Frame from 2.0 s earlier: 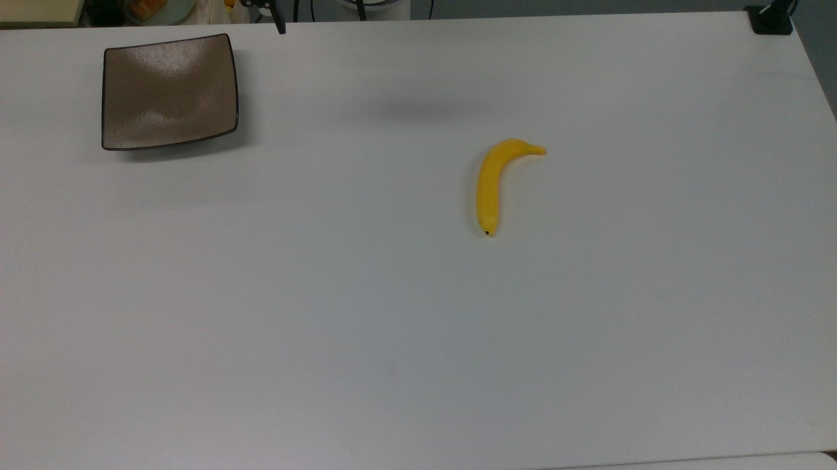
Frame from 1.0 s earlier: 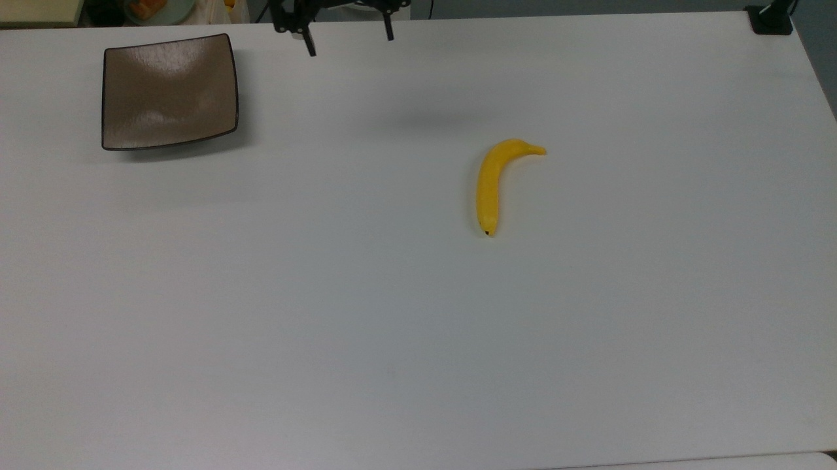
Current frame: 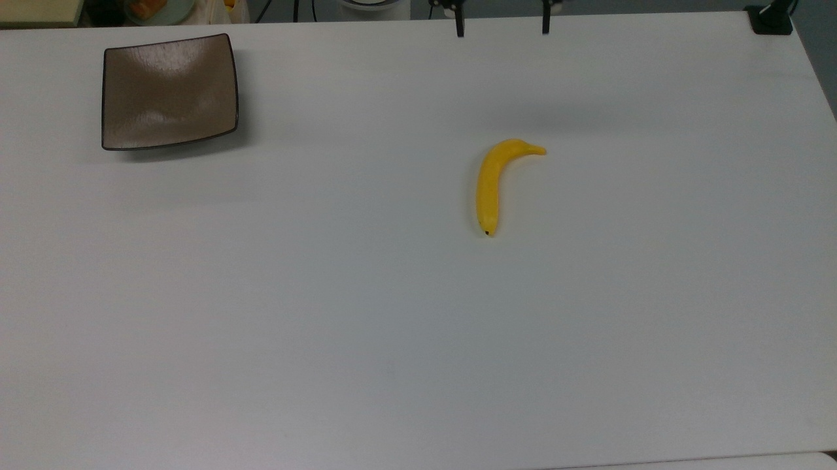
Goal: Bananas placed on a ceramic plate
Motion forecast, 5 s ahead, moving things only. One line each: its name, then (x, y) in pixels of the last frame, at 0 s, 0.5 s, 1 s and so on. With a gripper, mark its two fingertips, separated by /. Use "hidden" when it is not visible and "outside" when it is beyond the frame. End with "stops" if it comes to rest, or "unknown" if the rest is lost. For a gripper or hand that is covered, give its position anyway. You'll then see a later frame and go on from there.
yellow banana: (498, 179) (498, 179) (498, 179) (498, 179) (498, 179) (498, 179) (498, 179) (497, 179) (490, 169) (446, 114) (364, 57)
gripper: (462, 30)/(538, 27) (459, 95)/(524, 104) (450, 141)/(507, 151) (459, 168)/(515, 176) (468, 173)/(522, 181) (470, 183)/(515, 190) (473, 186)/(505, 191) (478, 188)/(497, 191) (469, 178)/(489, 181) (426, 127)/(447, 128) (344, 74)/(367, 72)

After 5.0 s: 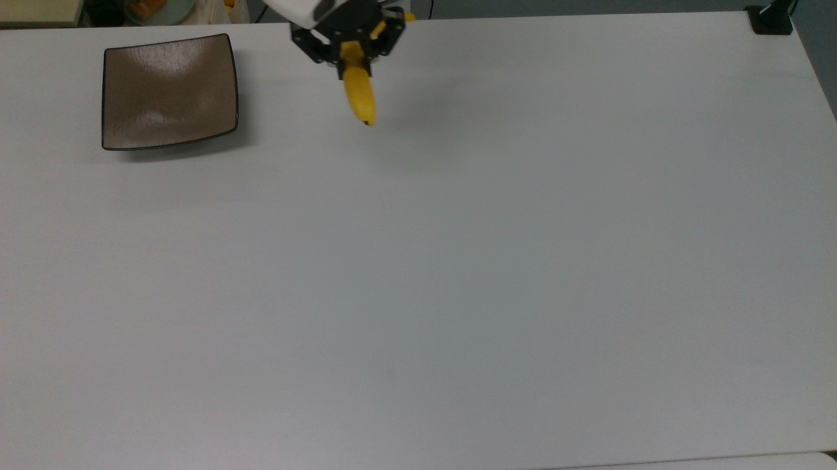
yellow banana: (362, 56) (244, 37) (199, 43) (182, 64) (170, 79) (169, 81) (175, 88) stops
gripper: (342, 73)/(365, 71) (232, 61)/(255, 56) (187, 65)/(208, 59) (165, 84)/(185, 79) (160, 98)/(179, 93) (150, 96)/(177, 89) (131, 93)/(184, 82) (126, 63)/(185, 54) (167, 19)/(234, 18) (287, 17)/(357, 16) (323, 42)/(393, 37)

